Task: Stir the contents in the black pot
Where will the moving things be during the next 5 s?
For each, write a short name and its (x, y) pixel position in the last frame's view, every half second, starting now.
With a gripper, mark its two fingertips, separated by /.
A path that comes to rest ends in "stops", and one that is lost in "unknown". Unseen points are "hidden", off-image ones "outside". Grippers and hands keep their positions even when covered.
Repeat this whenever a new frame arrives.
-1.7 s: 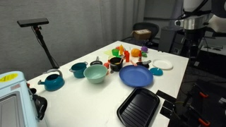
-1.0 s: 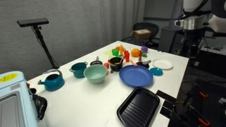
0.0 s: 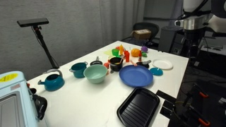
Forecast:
gripper: (192, 50)/(192, 60) (181, 44)/(177, 52) (159, 40)/(152, 46) (154, 40)/(148, 46) (148, 39)/(140, 44) (136, 47)/(127, 49) (128, 51)/(120, 52) (129, 53)/(121, 54) (126, 55)/(122, 56) (125, 57)/(121, 58) (122, 55)/(121, 55)

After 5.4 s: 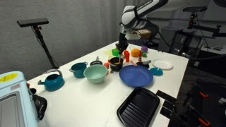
pink spoon with wooden handle: (120, 61) (115, 61) (115, 61) (115, 61) (115, 61) (115, 61) (115, 61) (115, 61) (114, 61) (113, 58) (115, 58)
gripper: (121, 54)/(120, 54) (115, 53)/(114, 53) (118, 46)/(117, 47) (120, 48)/(115, 49) (123, 51)/(116, 52) (119, 50)/(112, 51) (115, 55)/(110, 56) (113, 55)/(111, 56) (111, 56)/(110, 56) (109, 51)/(108, 51) (108, 46)/(107, 46)

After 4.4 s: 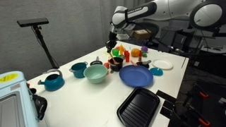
gripper: (110, 52)/(109, 53) (108, 45)/(107, 46) (112, 51)/(111, 52) (114, 51)/(113, 52) (115, 52)/(113, 53) (113, 47)/(112, 47) (116, 49)/(114, 50) (110, 55)/(109, 56) (113, 52)/(109, 56) (115, 52)/(108, 58) (114, 54)/(108, 59)

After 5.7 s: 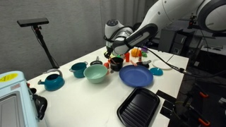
pink spoon with wooden handle: (114, 62) (115, 60) (116, 59) (117, 59) (118, 59) (118, 60) (117, 61) stops
gripper: (113, 54)/(108, 58) (111, 55)/(110, 56) (113, 53)/(112, 54) (114, 53)/(113, 54) (118, 55)/(116, 57) (120, 57)/(119, 59) (119, 54)/(116, 55) (116, 54)/(115, 55) (117, 51)/(112, 54) (117, 53)/(111, 58) (116, 54)/(110, 58)

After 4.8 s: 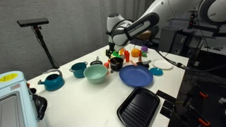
pink spoon with wooden handle: (115, 61) (115, 61) (115, 60) (114, 59) (113, 58) (115, 58) (118, 57) (119, 56) (118, 56) (114, 54) (111, 53)
gripper: (117, 53)/(110, 58) (114, 56)/(111, 58) (112, 56)/(112, 57) (110, 54)/(109, 54) (104, 49)/(104, 49) (110, 52)/(110, 53) (114, 50)/(113, 50) (114, 50)/(113, 50) (114, 50)/(113, 50) (112, 46)/(111, 46) (107, 42)/(106, 42)

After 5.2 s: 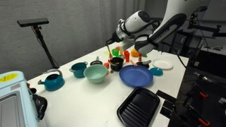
pink spoon with wooden handle: (109, 52) (113, 56) (114, 56) (117, 60) (118, 57) (115, 59) (111, 63) (115, 62) (121, 59) (120, 59) (115, 62)
gripper: (107, 45)/(106, 45) (111, 49)/(111, 49) (112, 50)/(111, 50) (114, 54)/(114, 55) (116, 50)/(115, 51) (111, 51)/(110, 51) (105, 58)/(104, 58) (112, 59)/(111, 59) (119, 51)/(119, 51) (118, 53)/(117, 54) (111, 57)/(111, 58)

